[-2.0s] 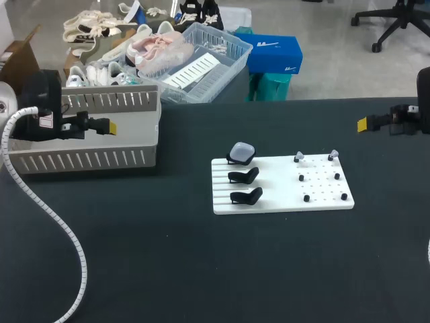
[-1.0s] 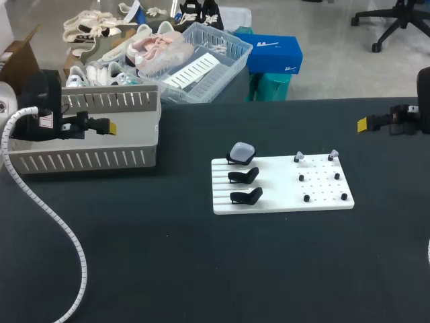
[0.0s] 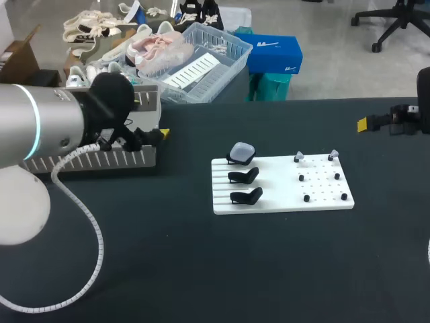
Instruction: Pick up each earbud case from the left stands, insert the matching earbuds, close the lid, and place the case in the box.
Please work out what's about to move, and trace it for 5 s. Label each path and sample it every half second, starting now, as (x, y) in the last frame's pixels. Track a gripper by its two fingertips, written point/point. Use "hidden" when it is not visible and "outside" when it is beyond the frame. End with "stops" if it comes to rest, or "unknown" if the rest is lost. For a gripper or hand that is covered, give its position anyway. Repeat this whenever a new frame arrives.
robot's left gripper: (139, 107)/(166, 134) (159, 103)/(174, 140) (183, 107)/(189, 140) (198, 122)/(202, 150) (205, 133)/(212, 161) (206, 134)/(212, 163) (224, 139)/(230, 169) (223, 138)/(231, 164) (226, 140)/(233, 165) (230, 143)/(235, 163) (231, 145)/(236, 163)

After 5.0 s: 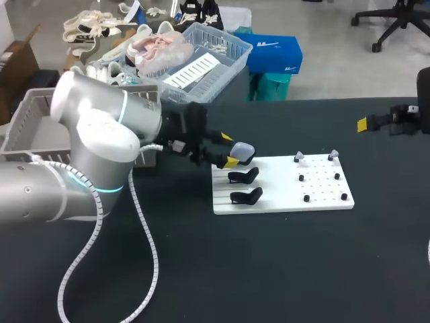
lavender earbud case: (242, 152) (242, 152) (242, 152) (242, 152) (242, 150) (241, 146) (242, 139) (249, 131) (258, 127) (264, 124) (264, 124)
robot's left gripper: (231, 145)/(236, 163) (233, 147)/(237, 162) (234, 149)/(238, 161) (234, 150)/(237, 160) (235, 151)/(237, 159) (234, 149)/(236, 156) (233, 139)/(235, 146) (244, 131)/(247, 138) (249, 130)/(253, 137) (256, 124)/(260, 131) (256, 127)/(260, 134)
robot's right gripper: (361, 128)/(390, 130) (361, 128)/(390, 130) (361, 128)/(390, 130) (361, 128)/(390, 130) (361, 128)/(390, 130) (361, 128)/(390, 130) (361, 128)/(390, 130) (334, 128)/(362, 124) (296, 131)/(319, 123) (277, 130)/(298, 122) (276, 123)/(296, 115)

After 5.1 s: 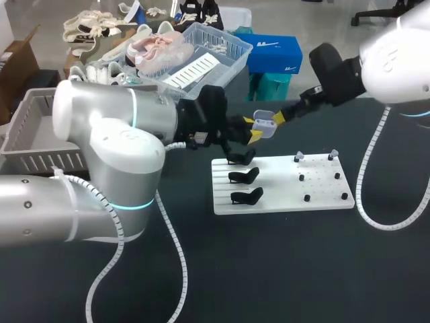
lavender earbud case: (264, 124) (263, 120) (270, 120) stops
robot's left gripper: (256, 127)/(260, 135) (255, 123)/(259, 131) (261, 121)/(264, 131) (268, 125)/(271, 135) stops
robot's right gripper: (277, 121)/(297, 113) (303, 125)/(327, 119) (318, 137)/(344, 130) (322, 138)/(348, 131) (325, 142)/(351, 134) (326, 155)/(352, 142) (329, 164)/(352, 150) (331, 163)/(349, 150) (332, 160)/(344, 153) (334, 159)/(342, 154) (336, 157)/(340, 155)

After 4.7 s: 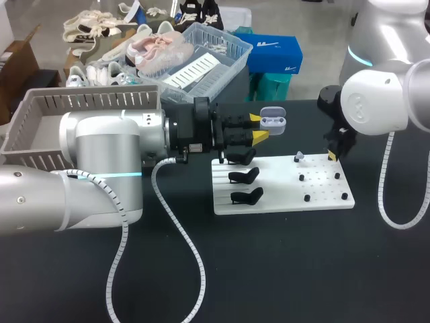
lavender earbud: hidden hidden hidden hidden hidden hidden (329, 131) (316, 118) (306, 115) (296, 110) (287, 110)
robot's right gripper: (335, 158)/(341, 154) (336, 153)/(340, 151) (333, 145)/(337, 142) (329, 143)/(334, 140) (329, 144)/(334, 141) (333, 146)/(339, 145) (330, 137)/(337, 139) (314, 121)/(320, 124) (304, 116)/(310, 120) (295, 115)/(301, 119) (286, 114)/(292, 118)

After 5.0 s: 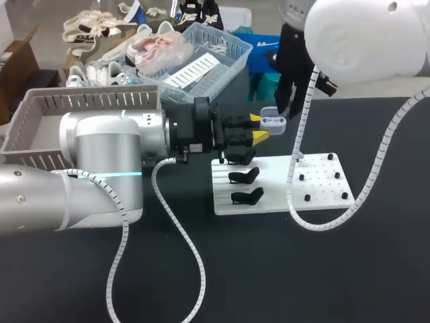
lavender earbud: (287, 110) (281, 113) (278, 115) (277, 115) (278, 115) (279, 114) (278, 116) (277, 119) stops
robot's right gripper: (286, 114)/(292, 118) (279, 115)/(285, 119) (278, 118)/(283, 121) (276, 120)/(282, 123) (277, 119)/(283, 123) (279, 117)/(284, 120) (278, 118)/(284, 122) (276, 122)/(282, 126) (267, 116)/(294, 133) (283, 134)/(325, 150) (300, 154)/(346, 157)

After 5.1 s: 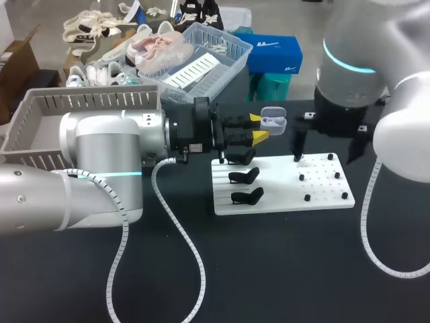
lavender earbud: (299, 155) (299, 155) (299, 155) (299, 155) (299, 155) (299, 155) (299, 155) (300, 156) (302, 156) (307, 153) (318, 155)
robot's right gripper: (302, 158)/(347, 160) (306, 156)/(337, 163) (303, 159)/(322, 163) (296, 158)/(314, 163) (293, 158)/(310, 163) (292, 157)/(307, 162) (295, 156)/(305, 160) (297, 159)/(304, 161) (298, 159)/(303, 161) (300, 153)/(306, 155) (318, 157)/(324, 159)

